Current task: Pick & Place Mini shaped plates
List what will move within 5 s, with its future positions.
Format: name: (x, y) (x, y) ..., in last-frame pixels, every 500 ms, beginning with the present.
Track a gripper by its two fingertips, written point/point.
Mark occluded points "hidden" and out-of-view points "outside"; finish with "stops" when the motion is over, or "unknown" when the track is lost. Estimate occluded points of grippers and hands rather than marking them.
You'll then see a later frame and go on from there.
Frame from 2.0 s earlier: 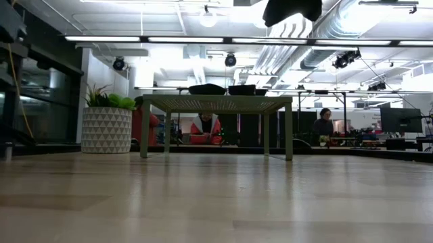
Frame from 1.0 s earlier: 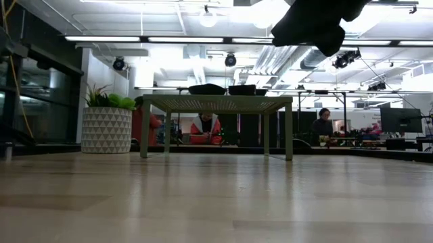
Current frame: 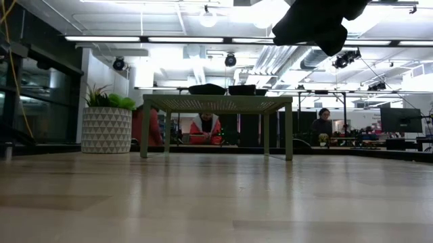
small dark square dish: hidden hidden hidden hidden (35, 70) (133, 24) (144, 13) (166, 39) (172, 41) stops
robot's left gripper: outside outside outside outside (17, 80)/(17, 80) (112, 14)/(112, 14) (125, 6)/(125, 6) (146, 32)/(146, 32) (153, 33)/(153, 33) stops
robot's right gripper: (274, 34)/(274, 42) (274, 34)/(274, 42) (274, 34)/(274, 42) (274, 33)/(275, 41) (274, 34)/(275, 41) (263, 30)/(265, 37) (239, 28)/(245, 32) (218, 31)/(224, 36) (204, 26)/(213, 35) (203, 32)/(213, 41) (195, 37)/(205, 46)

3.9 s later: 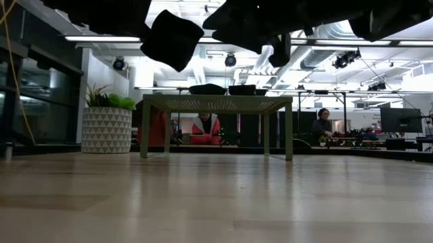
small dark square dish: (172, 41) (173, 42) (174, 43) (175, 45) (175, 45) (176, 46) (177, 46) (178, 47) (177, 46) (178, 43) (190, 35)
robot's left gripper: (152, 33)/(152, 33) (154, 31)/(154, 31) (155, 32)/(155, 32) (156, 35)/(156, 35) (156, 35)/(156, 35) (158, 38)/(158, 38) (160, 39)/(160, 39) (164, 41)/(164, 41) (160, 40)/(168, 43) (157, 38)/(171, 45) (146, 24)/(160, 33)
robot's right gripper: (205, 28)/(213, 36) (204, 31)/(214, 40) (195, 36)/(205, 46) (197, 43)/(206, 53) (195, 45)/(204, 54) (192, 46)/(199, 54) (195, 50)/(196, 51) (195, 48)/(195, 48) (196, 49)/(196, 49) (196, 48)/(196, 48) (202, 51)/(202, 51)

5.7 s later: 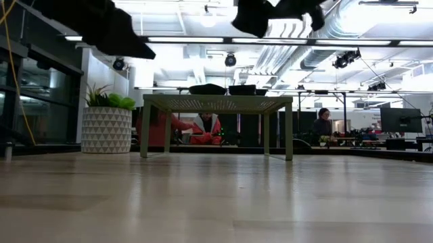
small dark square dish: (252, 18) (259, 29) (245, 55) (249, 62) (252, 61) (246, 74) (246, 71) (247, 74) (249, 77) (246, 85) (245, 86)
robot's left gripper: (146, 47)/(156, 53) (117, 44)/(125, 47) (106, 36)/(103, 28) outside (138, 21)/(122, 2) (113, 32)/(96, 16) (114, 49)/(101, 36) (114, 54)/(101, 43) stops
robot's right gripper: (264, 17)/(264, 17) (270, 29)/(270, 29) (254, 53)/(254, 53) (258, 61)/(258, 61) (260, 60)/(260, 60) (256, 72)/(256, 72) (257, 71)/(257, 71) (259, 75)/(259, 75) (261, 77)/(261, 77) (258, 84)/(258, 84) (257, 86)/(257, 86)

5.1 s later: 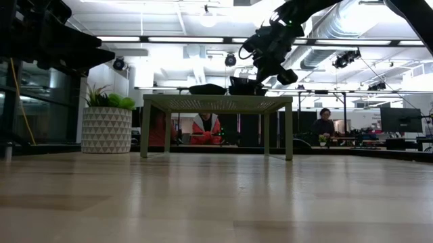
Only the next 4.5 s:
robot's right gripper: (257, 85)/(257, 85) (258, 84)/(260, 86) (258, 83)/(261, 85) (263, 58)/(265, 60) (267, 41)/(267, 42) (295, 57)/(295, 57) (308, 61)/(308, 61) (323, 64)/(323, 64) stops

